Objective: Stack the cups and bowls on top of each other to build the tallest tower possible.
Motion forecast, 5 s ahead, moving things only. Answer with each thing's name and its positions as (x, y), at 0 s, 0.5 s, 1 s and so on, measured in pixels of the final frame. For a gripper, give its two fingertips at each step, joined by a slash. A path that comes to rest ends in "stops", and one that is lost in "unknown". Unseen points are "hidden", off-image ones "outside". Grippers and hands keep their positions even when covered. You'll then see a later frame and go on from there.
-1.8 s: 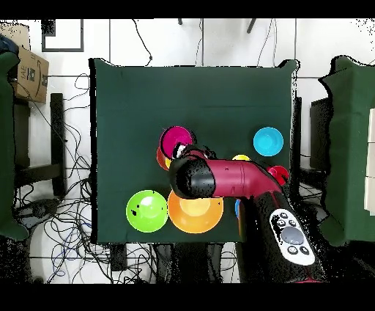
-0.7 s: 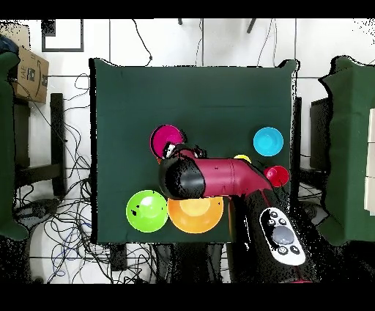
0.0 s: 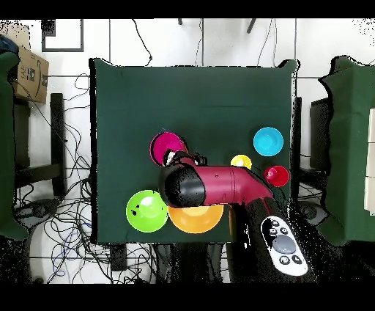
magenta bowl: (168, 149) (168, 151) (166, 156) (165, 161) (166, 163) (167, 164) (172, 164) (176, 164) (173, 162) (164, 161) (163, 158)
gripper: (182, 151)/(182, 151) (182, 153)/(182, 153) (180, 157)/(180, 157) (179, 163)/(179, 163) (179, 165)/(179, 165) (180, 166)/(180, 166) (185, 166)/(185, 166) (189, 167)/(189, 167) (186, 164)/(186, 164) (175, 163)/(175, 163) (176, 159)/(176, 159)

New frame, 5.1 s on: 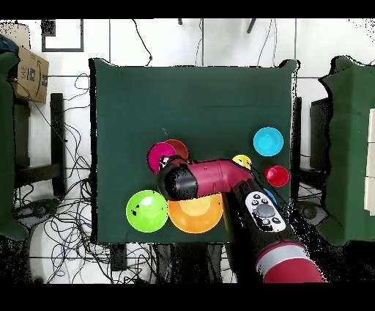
magenta bowl: (163, 158) (166, 155) (167, 154) (168, 154) (170, 154) (168, 155) (168, 155) (168, 155) hidden (168, 155) (168, 155)
gripper: (176, 158)/(176, 158) (177, 155)/(177, 155) (179, 152)/(185, 154) (177, 154)/(188, 156) (177, 154)/(188, 156) (177, 152)/(189, 154) (178, 144)/(190, 146) (171, 133)/(183, 136) (170, 136)/(183, 139) (193, 129)/(205, 134) (212, 125)/(225, 130)

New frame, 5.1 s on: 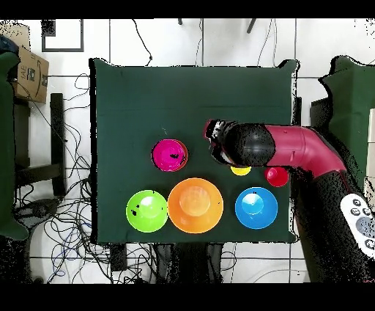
gripper: (217, 129)/(229, 134) (215, 136)/(227, 139) (214, 139)/(225, 142) (218, 132)/(229, 135) (219, 124)/(231, 127) (220, 125)/(231, 129) (218, 132)/(229, 135) (219, 135)/(230, 137) (222, 134)/(233, 137) (230, 132)/(242, 135) (235, 133)/(247, 136)

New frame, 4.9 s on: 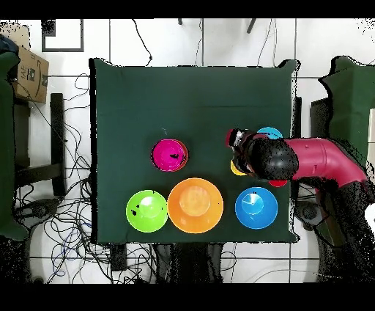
gripper: (234, 132)/(246, 136) (233, 135)/(245, 138) (228, 138)/(239, 142) (226, 143)/(238, 145) (228, 144)/(239, 146) (226, 147)/(237, 149) (223, 152)/(233, 153) (220, 153)/(231, 154) (223, 152)/(234, 153) (236, 146)/(247, 148) (242, 145)/(253, 148)

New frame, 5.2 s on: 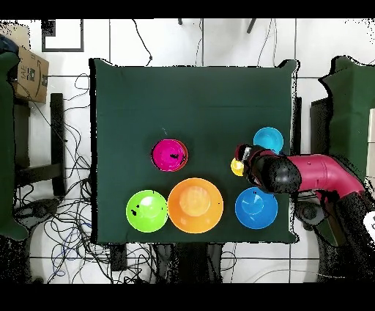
gripper: (242, 146)/(253, 149) (238, 152)/(249, 155) (233, 157)/(244, 159) (229, 159)/(240, 161) (224, 164)/(235, 165) (223, 170)/(234, 171) (221, 172)/(231, 173) (223, 168)/(233, 169) (230, 160)/(234, 161) (236, 156)/(238, 156) (235, 154)/(237, 155)

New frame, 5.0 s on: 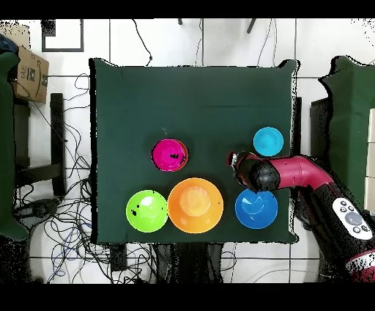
yellow cup: hidden hidden (248, 155) (247, 146) (239, 138) (212, 133) (179, 131) hidden (175, 144) (178, 149) hidden
gripper: (235, 154)/(237, 155) (236, 153)/(238, 153) (238, 150)/(238, 150) (236, 138)/(236, 138) (229, 132)/(229, 132) (196, 129)/(196, 129) (161, 130)/(161, 130) (160, 138)/(160, 138) (171, 141)/(171, 141) (172, 147)/(172, 147) (171, 152)/(171, 152)

